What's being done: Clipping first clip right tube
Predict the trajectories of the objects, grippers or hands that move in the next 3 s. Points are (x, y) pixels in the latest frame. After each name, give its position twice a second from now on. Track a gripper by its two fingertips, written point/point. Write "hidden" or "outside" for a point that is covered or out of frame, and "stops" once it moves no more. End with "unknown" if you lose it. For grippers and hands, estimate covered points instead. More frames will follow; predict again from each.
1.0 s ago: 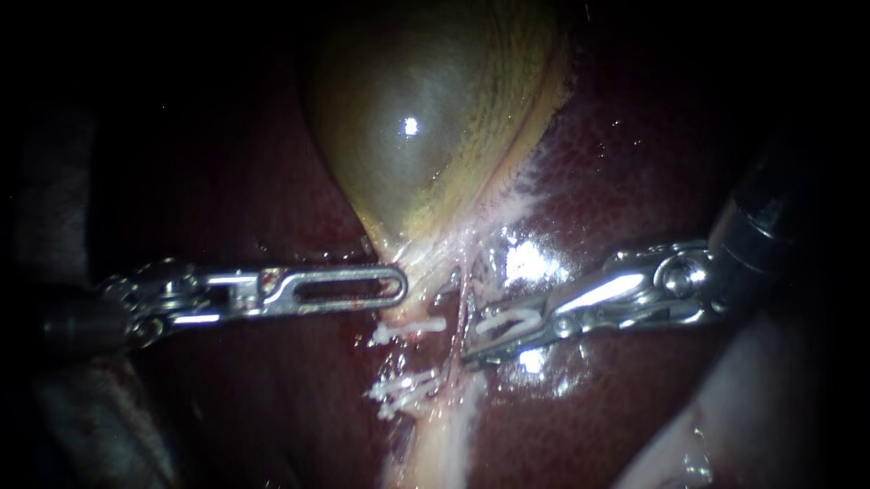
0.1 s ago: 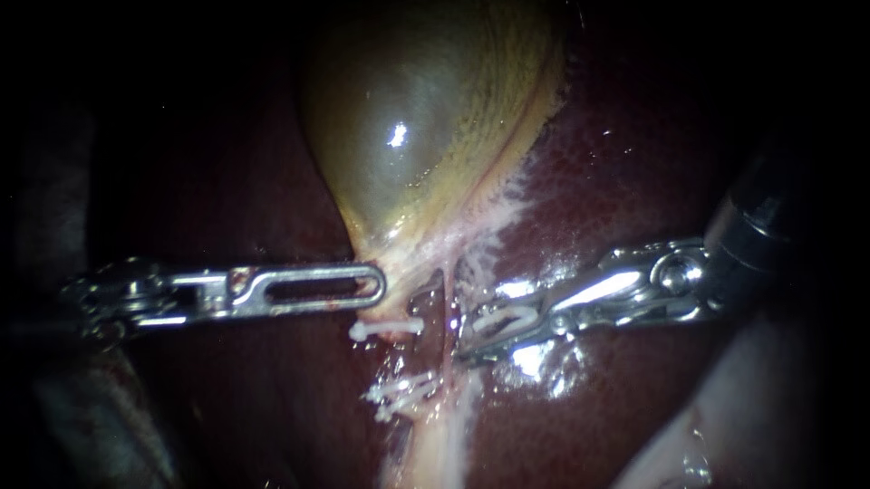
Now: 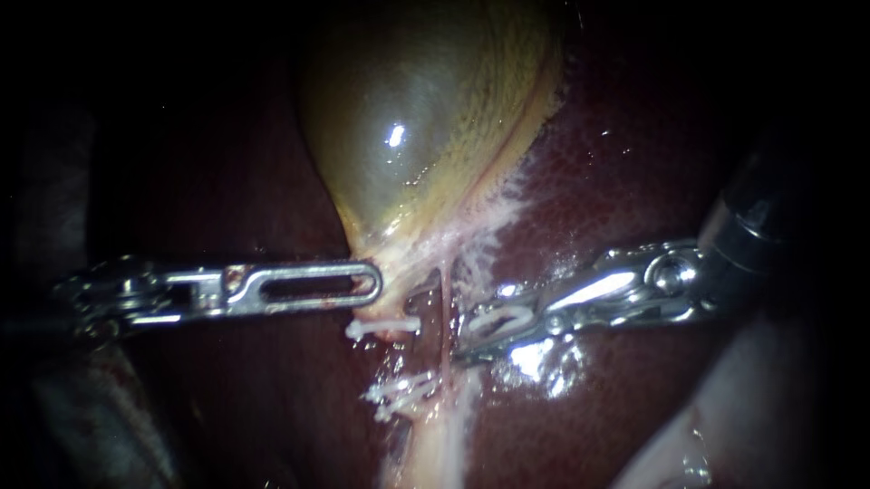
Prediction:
white surgical clip: (495, 327) (481, 333) (464, 333) (447, 338) (440, 353) (436, 371) (432, 384)
right gripper: (455, 360)/(469, 323) (444, 362)/(458, 327) (428, 360)/(443, 324) (408, 367)/(426, 329) (400, 382)/(419, 345) (396, 400)/(413, 363) (393, 414)/(409, 378)

